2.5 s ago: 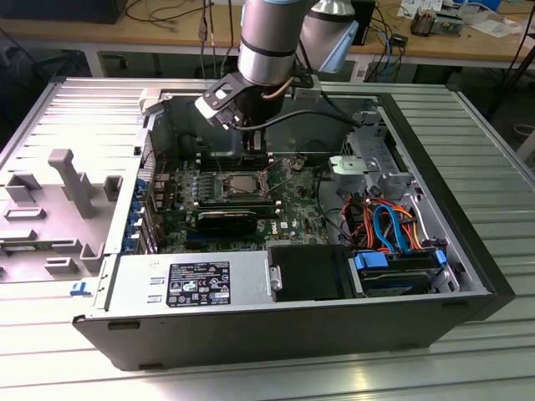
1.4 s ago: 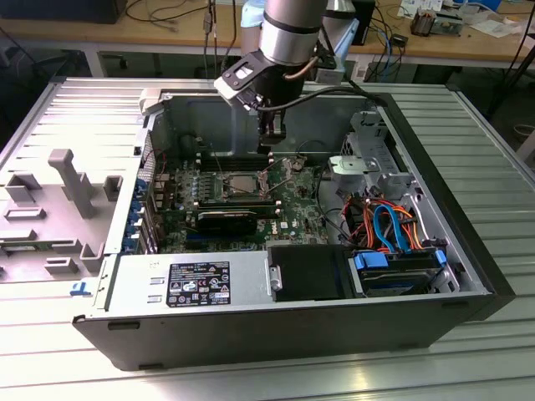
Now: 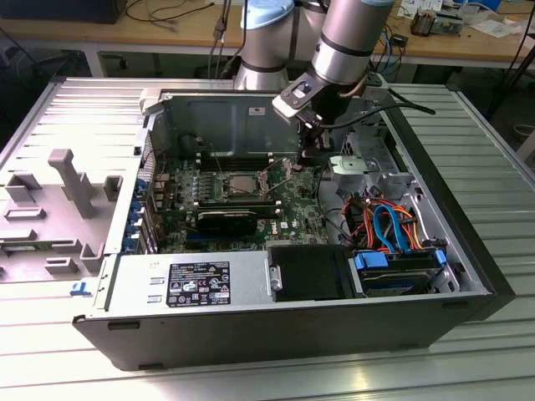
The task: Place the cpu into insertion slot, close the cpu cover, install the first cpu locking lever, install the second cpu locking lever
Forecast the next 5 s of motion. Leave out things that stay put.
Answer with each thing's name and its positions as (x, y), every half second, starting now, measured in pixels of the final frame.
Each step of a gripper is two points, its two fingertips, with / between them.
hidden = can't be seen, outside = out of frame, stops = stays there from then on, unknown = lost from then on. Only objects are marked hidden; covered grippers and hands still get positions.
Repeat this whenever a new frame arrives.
metal CPU socket cover: (277, 175) (269, 177) (260, 178) (252, 179) (246, 180) (246, 180) (246, 180) (245, 181) (245, 182) stops
gripper: (300, 163)/(300, 162) (301, 166)/(301, 166) (286, 166)/(285, 166) (275, 165)/(275, 165) (262, 167)/(262, 167) (260, 167)/(260, 167) (248, 171)/(248, 171) (238, 177)/(238, 177) (235, 181)/(235, 181) stops

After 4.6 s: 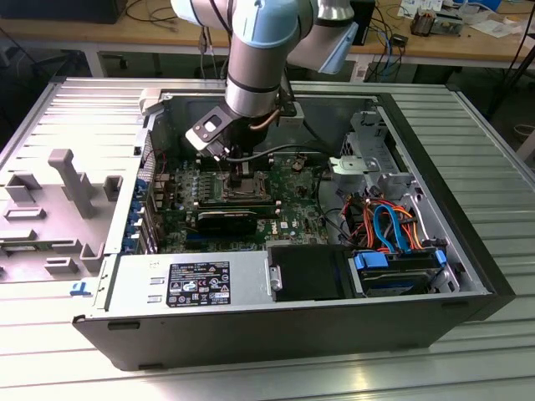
gripper: (234, 184)/(234, 184) (234, 185)/(234, 185) (239, 185)/(239, 185) (248, 184)/(248, 184) (250, 179)/(250, 179) (250, 174)/(250, 174) stops

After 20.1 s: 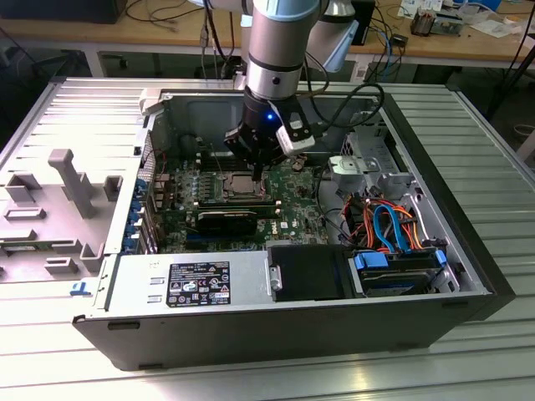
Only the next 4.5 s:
gripper: (256, 178)/(256, 178) (257, 178)/(256, 178) (257, 178)/(256, 178) (262, 179)/(262, 179) (263, 179)/(263, 179) (263, 179)/(263, 179) (259, 179)/(259, 179) (251, 179)/(251, 179) (229, 174)/(229, 174) (226, 173)/(225, 173)

